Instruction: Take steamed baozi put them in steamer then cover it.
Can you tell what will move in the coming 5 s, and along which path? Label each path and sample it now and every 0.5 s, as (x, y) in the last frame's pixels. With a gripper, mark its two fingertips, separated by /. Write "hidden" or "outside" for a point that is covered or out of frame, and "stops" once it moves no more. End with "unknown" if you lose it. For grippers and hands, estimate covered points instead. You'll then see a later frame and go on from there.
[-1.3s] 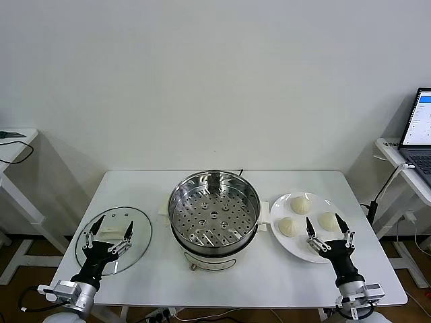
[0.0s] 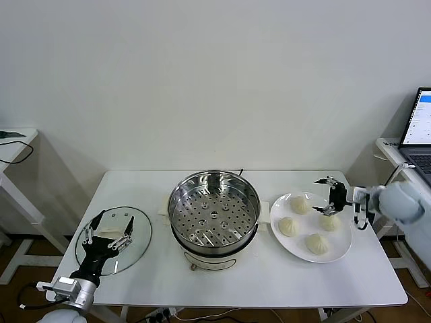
white baozi: (300, 205) (300, 205) (300, 205) (300, 205) (300, 205) (294, 199) (280, 184) (266, 169) (239, 177) (220, 189) (218, 196)
robot's left gripper: (102, 212)/(132, 218) (99, 212)/(130, 218) (101, 213)/(131, 219) (104, 215)/(134, 221) (105, 215)/(135, 221) (106, 215)/(136, 221) (101, 214)/(132, 220) (95, 215)/(126, 221) (87, 217)/(119, 223) (84, 217)/(116, 223) (84, 218)/(116, 223)
robot's right gripper: (321, 187)/(322, 211) (320, 190)/(327, 212) (309, 196)/(316, 217) (302, 195)/(309, 215) (301, 198)/(307, 215) (303, 194)/(310, 210) (296, 170)/(312, 184) (253, 164)/(274, 171) (220, 179)/(241, 183) (213, 191)/(232, 194) (209, 193)/(233, 197)

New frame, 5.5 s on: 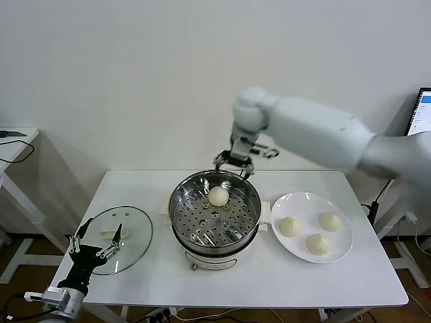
white baozi: (289, 226) (289, 226) (289, 226) (289, 226) (289, 226) (289, 226) (294, 222) (292, 207) (258, 196) (228, 197) (212, 205)
robot's left gripper: (89, 219)/(121, 225) (94, 218)/(125, 225) (99, 218)/(129, 225) (100, 219)/(130, 226) (100, 220)/(130, 227) (99, 219)/(129, 226) (98, 219)/(128, 226) (96, 217)/(127, 224) (91, 214)/(123, 221) (85, 213)/(117, 219) (79, 213)/(112, 219)
robot's right gripper: (239, 166)/(264, 177) (298, 182)/(314, 205) (301, 200)/(310, 223) (295, 213)/(303, 234) (290, 216)/(297, 238) (289, 219)/(295, 236) (297, 214)/(302, 230) (294, 196)/(301, 214) (250, 185)/(255, 205) (210, 192)/(214, 212) (196, 200)/(200, 219)

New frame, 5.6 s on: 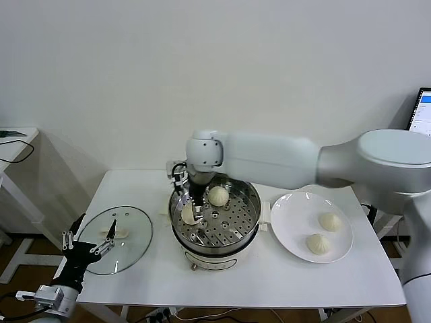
white baozi: (318, 244) (318, 244) (318, 244) (318, 244) (318, 244) (318, 244) (314, 223) (303, 192) (268, 178) (239, 197) (226, 215)
robot's left gripper: (82, 215)/(115, 221) (84, 214)/(116, 220) (87, 214)/(119, 220) (90, 213)/(123, 220) (90, 215)/(122, 221) (91, 215)/(123, 221) (91, 215)/(123, 221) (89, 213)/(121, 220) (87, 213)/(119, 219) (81, 213)/(114, 219) (80, 215)/(112, 220)
robot's right gripper: (203, 192)/(208, 216) (278, 183)/(285, 208) (319, 209)/(329, 234) (320, 228)/(330, 251) (316, 232)/(325, 255) (315, 234)/(323, 254) (317, 226)/(324, 244) (297, 178)/(309, 197) (256, 172)/(278, 185) (227, 199)/(251, 204) (212, 221)/(237, 223)

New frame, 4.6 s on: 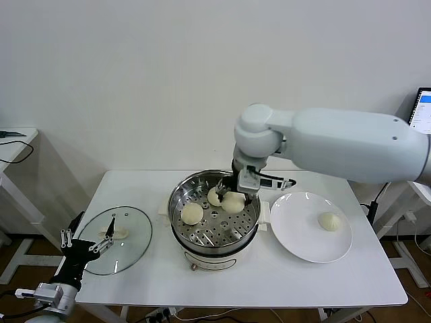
white baozi: (233, 202) (224, 219) (216, 232) stops
robot's right gripper: (223, 204)/(247, 208) (210, 225)/(235, 227) (207, 234)/(230, 235) (204, 231)/(233, 233) (241, 197)/(269, 209) (305, 192)/(322, 215) (329, 198)/(339, 220) (333, 202)/(342, 224) (331, 209)/(340, 230) (329, 211)/(338, 232) (329, 213)/(337, 232)

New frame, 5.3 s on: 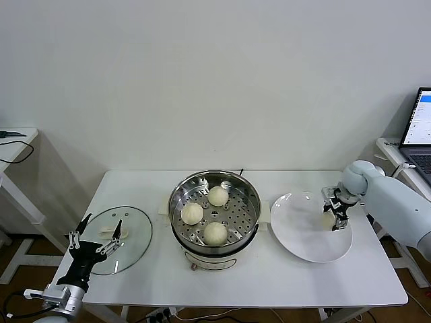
white baozi: (330, 220) (333, 215) (316, 194) (281, 196) (246, 198) (238, 206) (238, 213) stops
robot's left gripper: (88, 215)/(120, 221) (90, 213)/(121, 219) (89, 210)/(122, 217) (85, 208)/(118, 215) (80, 208)/(112, 215) (77, 209)/(110, 215) (78, 211)/(110, 216) (79, 211)/(111, 217) (80, 209)/(112, 215) (82, 206)/(114, 211) (86, 204)/(118, 209)
robot's right gripper: (329, 213)/(337, 231) (332, 207)/(339, 224) (313, 186)/(320, 205) (271, 181)/(280, 202) (242, 190)/(252, 209) (238, 200)/(248, 217) (238, 205)/(249, 222) (241, 192)/(253, 212) (253, 174)/(261, 198) (272, 137)/(263, 161) (303, 125)/(279, 139)

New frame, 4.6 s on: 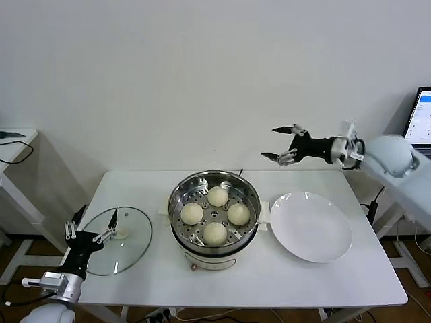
glass lid with cream handle: (114, 240) (114, 240) (114, 240) (114, 240) (114, 240) (114, 240) (114, 240) (114, 240) (114, 240) (111, 238) (104, 232)
robot's left gripper: (83, 206)/(115, 211) (87, 204)/(119, 209) (97, 206)/(128, 215) (99, 217)/(119, 233) (98, 231)/(107, 248) (100, 229)/(108, 245) (104, 222)/(111, 239) (106, 214)/(113, 230) (109, 209)/(116, 224) (112, 212)/(115, 219) (105, 210)/(106, 212)
robot's right gripper: (279, 130)/(266, 153) (307, 131)/(281, 143) (321, 178)/(293, 179) (325, 193)/(296, 190) (322, 198)/(294, 194) (322, 199)/(295, 196) stops

